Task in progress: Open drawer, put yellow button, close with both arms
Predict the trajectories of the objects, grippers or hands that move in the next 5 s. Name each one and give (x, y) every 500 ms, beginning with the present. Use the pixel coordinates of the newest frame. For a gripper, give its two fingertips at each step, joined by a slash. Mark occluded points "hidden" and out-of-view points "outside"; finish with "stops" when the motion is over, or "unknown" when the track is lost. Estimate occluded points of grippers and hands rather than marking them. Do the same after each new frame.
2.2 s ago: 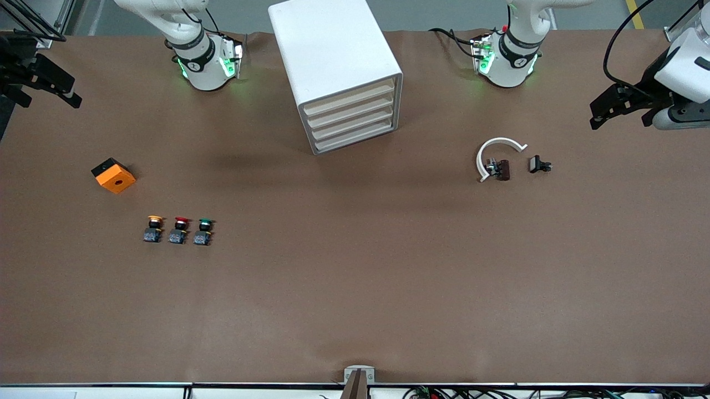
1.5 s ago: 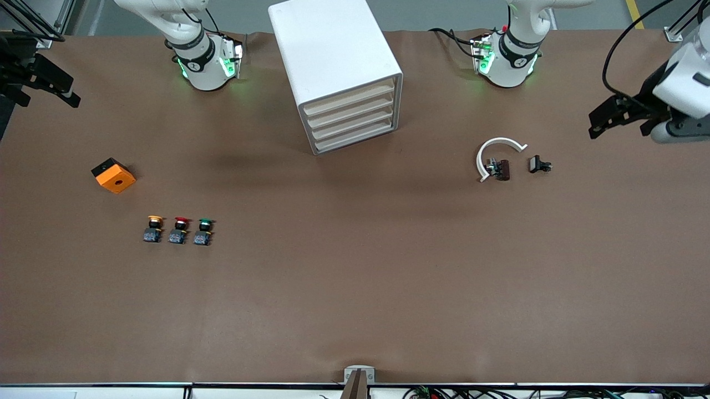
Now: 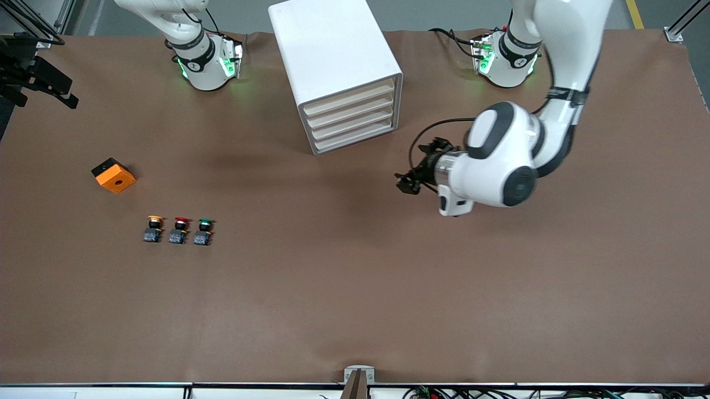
yellow push button: (153, 228) (153, 228) (153, 228) (153, 228) (153, 228) (153, 228) (153, 228) (153, 228) (153, 228) (151, 226) (153, 208)
white drawer: (339, 62) (339, 62) (339, 62) (339, 62) (339, 62) (339, 62) (340, 64) (345, 77) (354, 101) (358, 112) (358, 115)
robot's left gripper: (398, 176)/(419, 149) (373, 166)/(381, 135) (364, 155)/(360, 127) (365, 134)/(361, 106) (360, 122)/(358, 95) (352, 107)/(352, 94) (351, 100)/(351, 95) (356, 110)/(356, 106) (366, 130)/(366, 126) (374, 147)/(374, 141) (377, 167)/(378, 139)
robot's right gripper: (27, 103)/(75, 105) (27, 103)/(75, 105) (16, 103)/(63, 106) (25, 133)/(67, 139) (52, 173)/(87, 180) (90, 196)/(121, 201) (113, 220)/(142, 224) (128, 229)/(156, 232) (138, 232)/(161, 235) (146, 235)/(158, 236) (137, 216)/(149, 220)

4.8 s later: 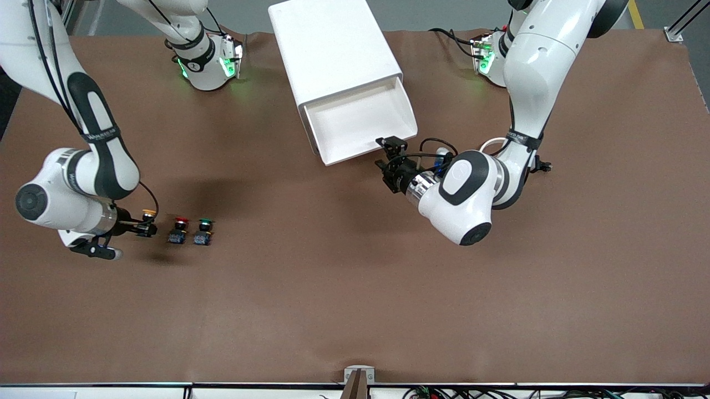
yellow push button: (146, 223) (163, 185) (241, 135) (317, 106) (362, 107) (374, 118) (381, 119) stops
robot's left gripper: (377, 160)/(377, 140) (389, 184)/(392, 152) (443, 213)/(453, 177) (497, 219)/(516, 188) (540, 208)/(574, 184) (551, 198)/(590, 177) (564, 185)/(606, 168) (530, 184)/(573, 172) (457, 200)/(497, 197) (385, 197)/(419, 196) (361, 174)/(393, 174)
robot's right gripper: (140, 227)/(152, 230) (157, 186)/(169, 193) (229, 135)/(238, 147) (305, 102)/(311, 116) (353, 105)/(357, 119) (365, 115)/(368, 128) (372, 115)/(374, 128) (377, 118)/(380, 130) (380, 108)/(387, 135) (366, 99)/(387, 125) (337, 106)/(373, 117)

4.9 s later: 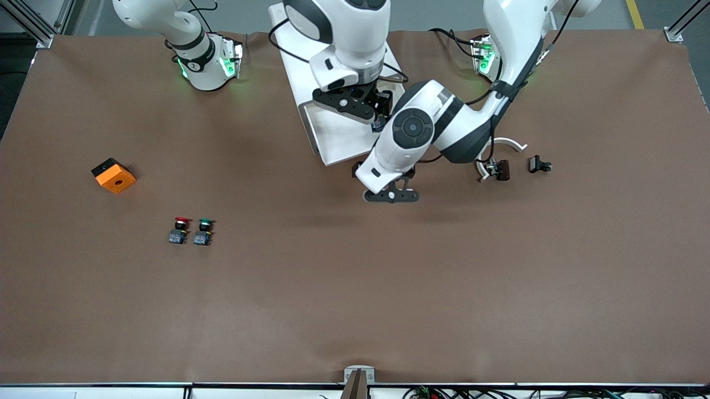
white drawer: (358, 115) (358, 115) (356, 108) (350, 94) (344, 75) (341, 66) stops
robot's left gripper: (362, 177)/(394, 177) (362, 160)/(394, 159) (356, 152)/(387, 149) (350, 141)/(380, 137) (342, 124)/(372, 120) (341, 111)/(371, 106) (340, 113)/(370, 109) (349, 141)/(380, 134) (370, 167)/(403, 159) (409, 190)/(442, 178) (453, 200)/(487, 186)
robot's right gripper: (340, 104)/(374, 116) (317, 134)/(353, 125) (287, 171)/(318, 148) (208, 222)/(235, 189) (125, 236)/(158, 205) (74, 220)/(114, 204) (62, 200)/(105, 199) (56, 194)/(98, 197) (54, 171)/(97, 179) (35, 140)/(81, 149) (37, 118)/(82, 127)

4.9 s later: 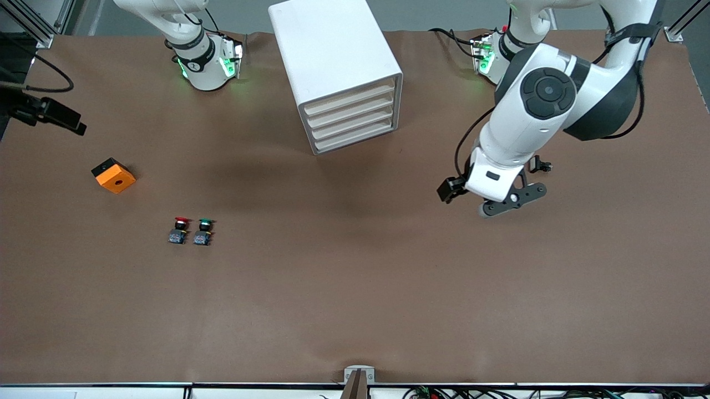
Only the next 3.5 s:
robot's left gripper: (448, 200)/(483, 187) (499, 199)/(537, 185) (536, 185)/(576, 171) (558, 180)/(601, 169) (569, 172)/(615, 163) (599, 152)/(648, 150) (602, 140)/(651, 139) (597, 139)/(644, 136)
robot's right gripper: (38, 121)/(83, 130) (38, 114)/(81, 122) stops

